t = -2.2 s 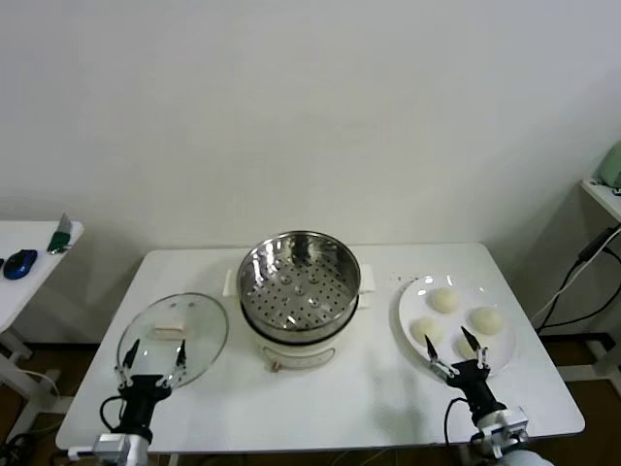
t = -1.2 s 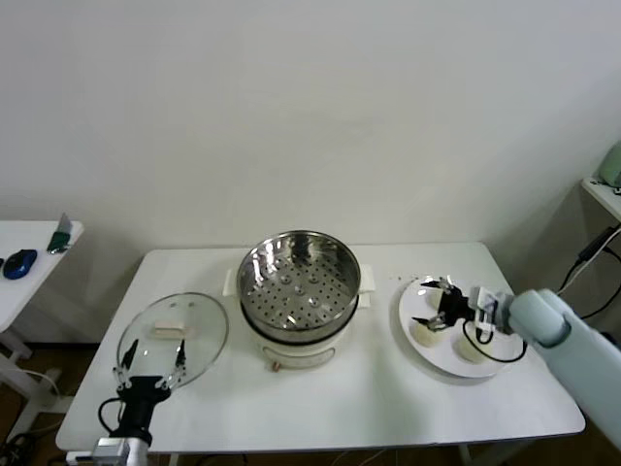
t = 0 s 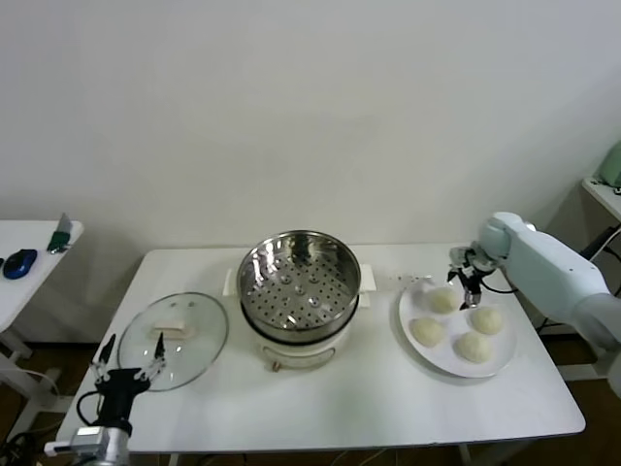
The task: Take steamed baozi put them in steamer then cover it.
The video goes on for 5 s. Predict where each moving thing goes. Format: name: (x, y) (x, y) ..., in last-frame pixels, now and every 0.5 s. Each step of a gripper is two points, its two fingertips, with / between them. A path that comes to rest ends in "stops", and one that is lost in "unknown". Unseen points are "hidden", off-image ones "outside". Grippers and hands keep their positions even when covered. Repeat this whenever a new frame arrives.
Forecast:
white baozi: (443, 300) (443, 300) (443, 297) (437, 283) (402, 232) (336, 221) (304, 249) (304, 265) stops
robot's left gripper: (113, 334)/(160, 332) (109, 337)/(156, 334) (108, 339)/(155, 336) (107, 343)/(154, 339) (115, 343)/(161, 340) (116, 345)/(163, 343) (117, 343)/(164, 342) (116, 344)/(162, 343) (113, 347)/(160, 346) stops
robot's right gripper: (450, 281)/(461, 310) (443, 285)/(455, 313) (441, 288)/(451, 311) (438, 276)/(450, 298) (389, 215)/(410, 234) (314, 213)/(343, 223) (291, 250)/(320, 253) (290, 266)/(319, 267) (291, 262)/(325, 263) (317, 224)/(349, 241) (405, 258)/(422, 289)

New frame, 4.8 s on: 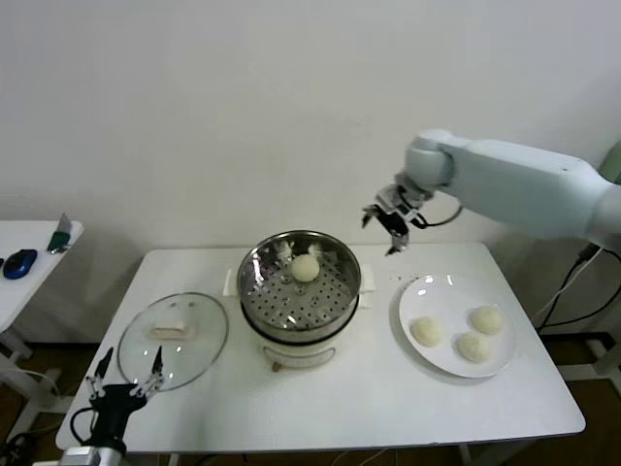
white baozi: (427, 331) (427, 331) (427, 331) (427, 330) (428, 324) (412, 263) (333, 224) (291, 261) (273, 284) (272, 289) (272, 289)
robot's left gripper: (111, 347)/(159, 346) (107, 348)/(155, 346) (100, 355)/(149, 352) (100, 356)/(148, 353) (100, 357)/(148, 354) (106, 351)/(155, 349) (112, 344)/(161, 343) (114, 340)/(164, 339) (113, 341)/(163, 340) stops
robot's right gripper: (372, 231)/(394, 260) (424, 288)/(437, 320) (426, 309)/(437, 340) (426, 315)/(434, 342) (428, 310)/(435, 335) (412, 249)/(417, 273) (333, 213)/(337, 239) (283, 250)/(288, 275) (272, 271)/(280, 298) (279, 262)/(289, 292) (354, 242)/(369, 273)

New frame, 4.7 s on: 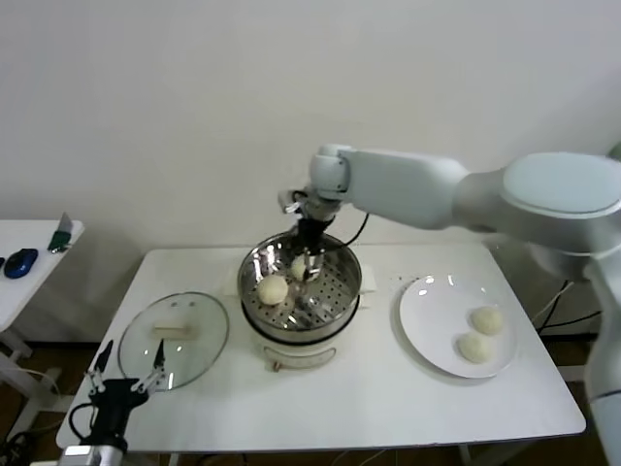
white baozi: (474, 347) (474, 347) (474, 347) (474, 347) (473, 346) (466, 332) (430, 288) (367, 244) (319, 272) (314, 287) (310, 302)
robot's left gripper: (111, 340)/(160, 339) (109, 338)/(159, 337) (107, 341)/(157, 340) (105, 346)/(155, 344) (105, 348)/(155, 346) (105, 349)/(155, 347) (111, 352)/(160, 349) stops
robot's right gripper: (298, 249)/(309, 280) (395, 254)/(411, 286) (460, 304)/(478, 337) (471, 328)/(489, 360) (469, 333)/(486, 362) (466, 332)/(481, 357) (426, 268)/(447, 289) (350, 234)/(379, 245) (302, 277)/(334, 278) (292, 308)/(324, 305) (287, 309)/(325, 305)

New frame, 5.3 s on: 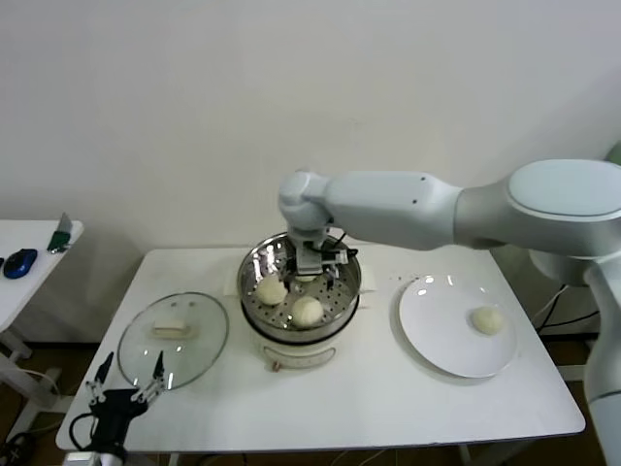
white baozi: (487, 319) (487, 319) (487, 319) (487, 319) (486, 318) (485, 318) (459, 291) (427, 259) (394, 226) (345, 254) (330, 276)
robot's left gripper: (111, 352)/(160, 350) (114, 348)/(162, 347) (112, 348)/(161, 347) (109, 353)/(158, 351) (110, 354)/(159, 351) (116, 345)/(165, 343) (115, 347)/(164, 345) (120, 346)/(169, 345) (130, 338)/(178, 339) (127, 334)/(175, 335) (121, 337)/(169, 337)
robot's right gripper: (292, 289)/(330, 289) (352, 235)/(380, 259) (447, 268)/(465, 297) (480, 299)/(496, 328) (486, 305)/(501, 334) (485, 304)/(497, 329) (485, 304)/(495, 326) (463, 262)/(470, 285) (399, 216)/(403, 240) (343, 242)/(348, 267) (335, 266)/(342, 289)

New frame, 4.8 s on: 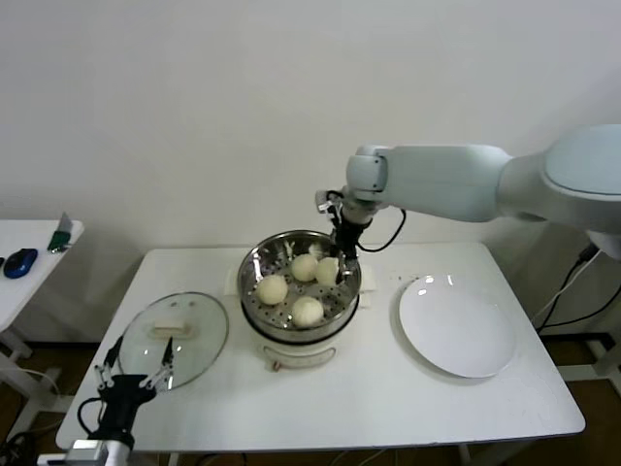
robot's left gripper: (121, 336)/(170, 337) (121, 337)/(169, 337) (121, 336)/(170, 336) (117, 335)/(166, 336) (117, 335)/(166, 337) (114, 330)/(162, 343) (141, 322)/(164, 348) (166, 318)/(173, 344) (170, 306)/(174, 330) (168, 298)/(173, 321) (170, 298)/(175, 316)
robot's right gripper: (334, 259)/(340, 283) (335, 269)/(342, 293) (333, 264)/(342, 293) (330, 242)/(338, 273) (341, 210)/(337, 245) (377, 198)/(352, 225) (445, 235)/(412, 246) (482, 277)/(447, 283) (497, 292)/(461, 297) (500, 301)/(465, 306) (499, 310)/(463, 316)

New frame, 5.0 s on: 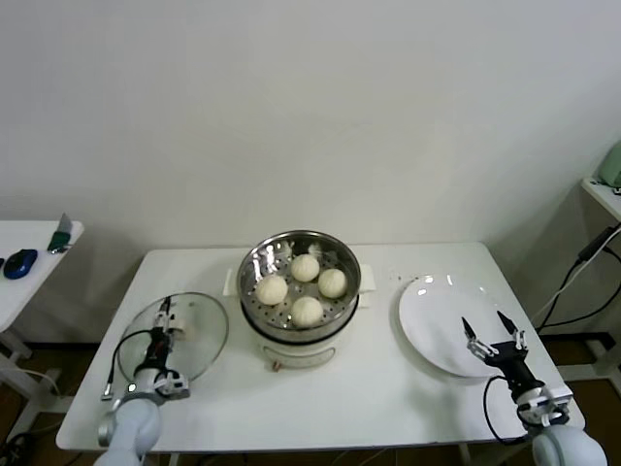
glass lid with white handle: (173, 341) (166, 340) (156, 337) (129, 323) (169, 296) (243, 272) (276, 271) (297, 276) (300, 278) stops
robot's left gripper: (170, 298)/(175, 316) (176, 308)/(177, 313) (159, 305)/(160, 308) (127, 288)/(128, 291) (160, 255)/(161, 257) (241, 233)/(242, 235) (303, 231)/(303, 234) (306, 235)/(306, 238) (302, 238)/(302, 241) (302, 241)/(302, 243) (299, 242)/(299, 248)
robot's right gripper: (499, 310)/(463, 316) (498, 311)/(462, 317) (500, 309)/(464, 315) (497, 305)/(462, 312) (491, 299)/(457, 307) (499, 297)/(464, 306) (507, 300)/(471, 308) stops

